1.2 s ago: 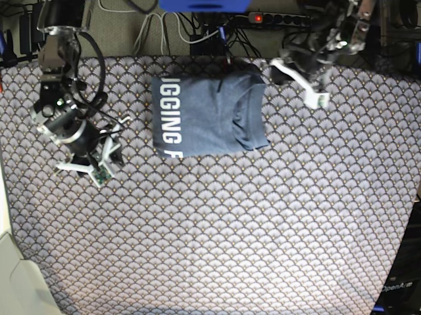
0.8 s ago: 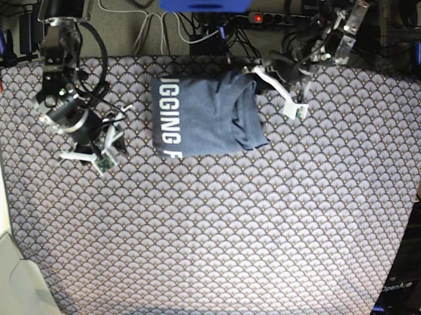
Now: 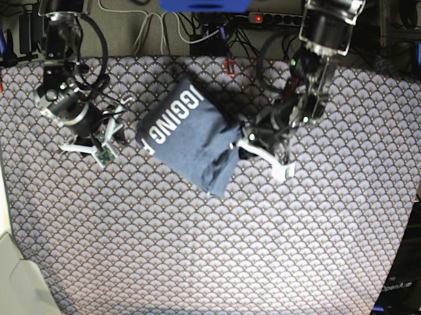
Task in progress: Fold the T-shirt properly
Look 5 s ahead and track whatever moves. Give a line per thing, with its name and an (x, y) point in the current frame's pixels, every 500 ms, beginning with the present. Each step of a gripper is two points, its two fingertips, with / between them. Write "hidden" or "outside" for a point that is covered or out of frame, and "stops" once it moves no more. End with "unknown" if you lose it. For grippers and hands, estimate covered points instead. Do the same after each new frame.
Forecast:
blue folded T-shirt: (191, 136) (195, 136) (195, 136) (201, 133) (191, 141) stops
robot's left gripper: (241, 153)/(241, 153) (243, 177)/(243, 177) (284, 126)/(283, 126) (251, 136)/(251, 136) (224, 163)/(224, 163) (245, 189)/(245, 189) (329, 130)/(329, 130) (335, 119)/(335, 119) (333, 117)/(333, 117) (334, 113)/(334, 113) (334, 114)/(334, 114)
robot's right gripper: (125, 144)/(114, 152) (132, 140)/(121, 147) (126, 160)/(115, 167) (155, 136)/(145, 145) (154, 110)/(144, 119) (130, 109)/(127, 111) (158, 139)/(156, 141) (209, 96)/(208, 98) (200, 115)/(198, 117) (188, 124)/(186, 126) (170, 149)/(168, 151)

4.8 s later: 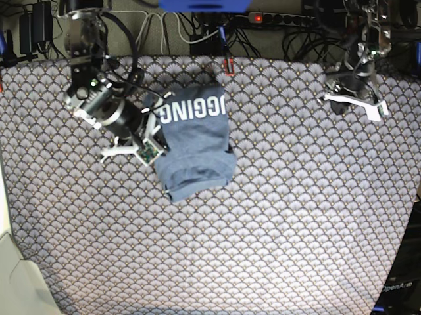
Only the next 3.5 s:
robot's left gripper: (334, 114)/(334, 114) (334, 113)/(334, 113) (327, 91)/(327, 91) (308, 37)/(308, 37) outside outside outside (307, 19)/(307, 19)
robot's right gripper: (168, 149)/(166, 151) (169, 138)/(167, 139) (101, 133)/(99, 135) (45, 64)/(43, 64) (47, 7)/(45, 7) outside (119, 11)/(118, 11) (116, 7)/(115, 7)

